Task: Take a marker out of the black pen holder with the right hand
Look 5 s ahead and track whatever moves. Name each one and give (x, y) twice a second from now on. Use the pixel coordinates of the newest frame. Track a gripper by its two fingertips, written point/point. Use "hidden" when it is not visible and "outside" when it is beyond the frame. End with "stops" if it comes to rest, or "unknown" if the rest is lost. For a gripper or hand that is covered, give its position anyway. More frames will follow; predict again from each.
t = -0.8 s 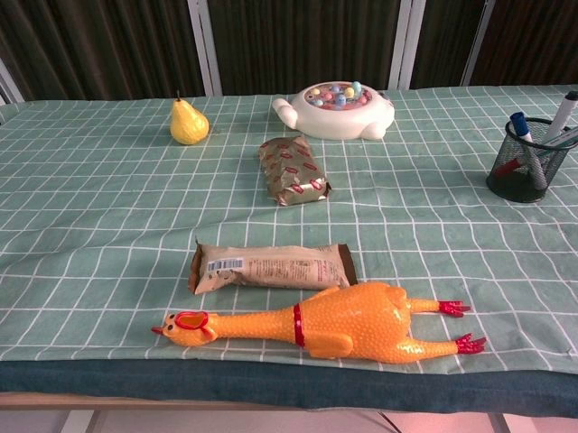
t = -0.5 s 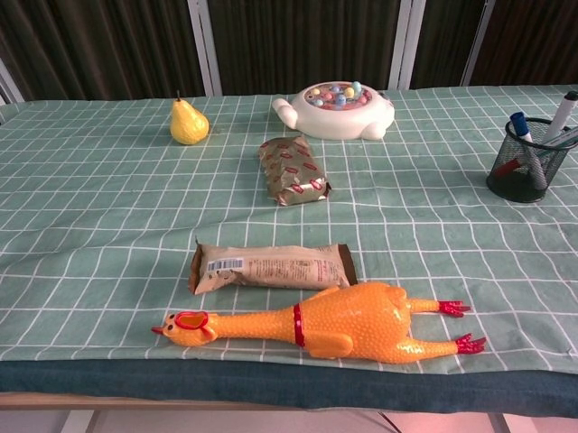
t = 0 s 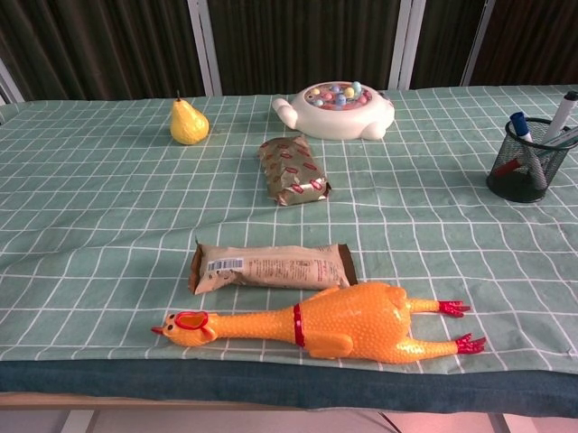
white marker with blue cap: (529, 151) (529, 151) (529, 151) (529, 151) (529, 151) (529, 151) (528, 145) (508, 107) (479, 96) (463, 150) (446, 172)
black two-finger gripper: outside outside outside (513, 108)/(521, 131) (511, 118)/(515, 133) (514, 122)/(518, 133) (515, 115)/(519, 124) (498, 73)/(504, 83) (468, 65)/(474, 76) (441, 133)/(448, 143) (426, 91)/(457, 162)

